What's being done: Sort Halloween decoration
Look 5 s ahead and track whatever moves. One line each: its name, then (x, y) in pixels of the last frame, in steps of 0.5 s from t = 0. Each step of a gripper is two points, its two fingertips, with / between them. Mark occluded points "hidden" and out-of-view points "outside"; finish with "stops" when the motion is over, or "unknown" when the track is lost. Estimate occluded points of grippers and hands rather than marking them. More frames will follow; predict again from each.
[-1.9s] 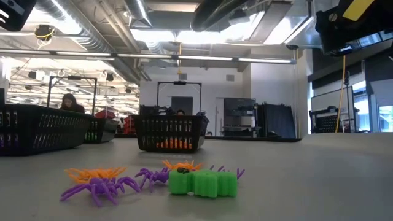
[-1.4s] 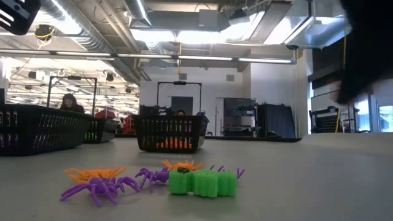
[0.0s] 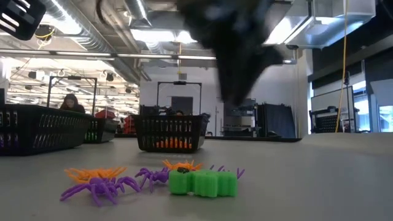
robot's left gripper: outside outside outside outside outside outside outside outside outside outside (47, 22)/(28, 7)
robot's right gripper: (225, 103)/(237, 107) (388, 79)/(391, 83) outside outside outside (369, 185)/(381, 179) (379, 186)/(379, 186) (318, 140)/(318, 140) (146, 34)/(146, 34) outside outside

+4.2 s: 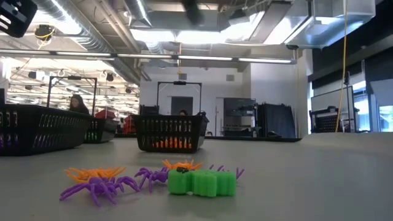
purple toy spider: hidden hidden hidden (26, 2) (35, 5) (38, 5) (38, 2) (39, 42) (42, 102) (29, 71) (12, 87)
robot's left gripper: outside outside (48, 36)/(30, 24) (49, 36)/(10, 11) (53, 17)/outside (48, 10)/outside outside (34, 51)/(34, 51) (38, 106)/(38, 106) (24, 73)/(24, 73) (9, 86)/(9, 86)

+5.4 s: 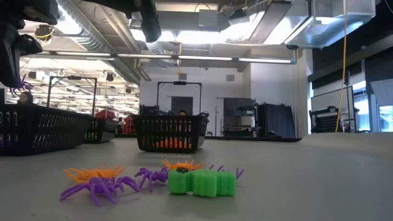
purple toy spider: (225, 174) (225, 174) (225, 174) (225, 174) (225, 174) (225, 174) (225, 174) (225, 174) (221, 172) (216, 169) (177, 139)
robot's left gripper: (11, 86)/(11, 86) (11, 86)/(11, 86) (11, 86)/(11, 86) (10, 86)/(10, 86) outside (12, 81)/outside (30, 59)/(3, 50) (52, 9)/outside stops
robot's right gripper: outside outside outside outside/(65, 2) outside outside (142, 25)/(173, 72) (202, 96)/(224, 121) (223, 166)/(246, 167) (229, 184)/(241, 182) (239, 173)/(239, 173)

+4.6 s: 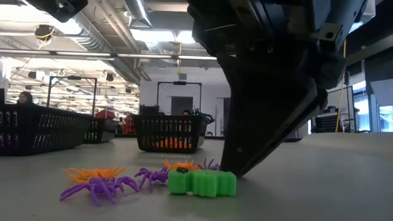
purple toy spider: (215, 169) (168, 132) (121, 95) (74, 58) hidden hidden hidden hidden hidden hidden hidden
robot's left gripper: (52, 9)/outside (52, 9)/outside (52, 9)/outside (85, 16)/(73, 7) (73, 23)/(61, 12) (76, 22)/(64, 10) (81, 29)/(69, 18) (87, 34)/(76, 21) (87, 46)/(75, 35) (85, 47)/(72, 35) (82, 46)/(68, 34)
robot's right gripper: (232, 183)/(238, 182) (235, 165)/(235, 165) (156, 95)/(157, 95) (81, 61)/(81, 61) (56, 73)/(59, 75) (76, 51)/(98, 67) (153, 83)/(171, 90) (169, 165)/(191, 164) (185, 175)/(200, 173) (160, 119)/(164, 119) (176, 104)/(183, 102)

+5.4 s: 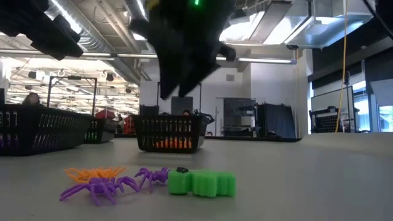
orange toy spider: (95, 175) (95, 175) (120, 134) (145, 94) (165, 94) (175, 142) (175, 142) (175, 142) hidden hidden hidden
purple toy spider: (157, 178) (157, 178) (157, 178) (157, 178) (157, 178) (157, 178) (157, 178) (157, 178) (157, 180) (164, 178) (179, 170)
purple toy spider: (100, 190) (100, 190) (100, 190) (100, 190) (100, 190) (100, 190) (100, 190) (100, 190) (100, 190) (97, 190) (89, 190)
green monster figure: (202, 183) (202, 183) (202, 183) (202, 183) (202, 183) (202, 183) (202, 183) (202, 183) (202, 183) (208, 185) (222, 188)
robot's left gripper: (79, 53)/(65, 42) (81, 50)/(68, 38) (82, 47)/(69, 35) (82, 48)/(68, 36) (78, 50)/(63, 38) (68, 48)/(49, 35) (70, 48)/(53, 35) (75, 48)/(59, 35) stops
robot's right gripper: (165, 100)/(182, 98) (48, 116)/(101, 119) (92, 189)/(124, 179) (136, 128)/(138, 128) (172, 84)/(174, 83) (181, 107)/(189, 104) (170, 55)/(176, 64) (173, 60)/(175, 76) (154, 120)/(160, 123) (145, 203)/(153, 193) (156, 173)/(159, 170)

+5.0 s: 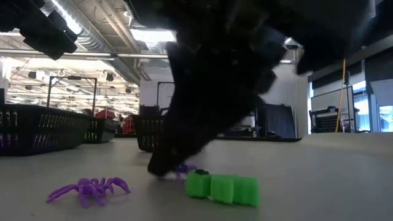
purple toy spider: (179, 170) (127, 89) (55, 46) (32, 68) hidden hidden hidden hidden hidden hidden hidden
purple toy spider: (89, 190) (89, 190) (89, 190) (89, 190) (89, 190) (89, 190) (80, 190) (118, 183) (133, 178) (94, 125) (56, 66)
robot's left gripper: (73, 48)/(56, 35) (62, 44)/(41, 28) outside (51, 9)/outside (51, 11)/outside (51, 15)/outside (55, 14)/outside stops
robot's right gripper: (156, 173)/(159, 170) (116, 83)/(117, 83) (48, 13)/(49, 14) (28, 52)/(31, 53) (26, 5)/(50, 24) (40, 57)/(78, 72) (56, 184)/(96, 172) (109, 186)/(136, 174) (125, 179)/(133, 174) (102, 123)/(104, 122) (37, 36)/(40, 37)

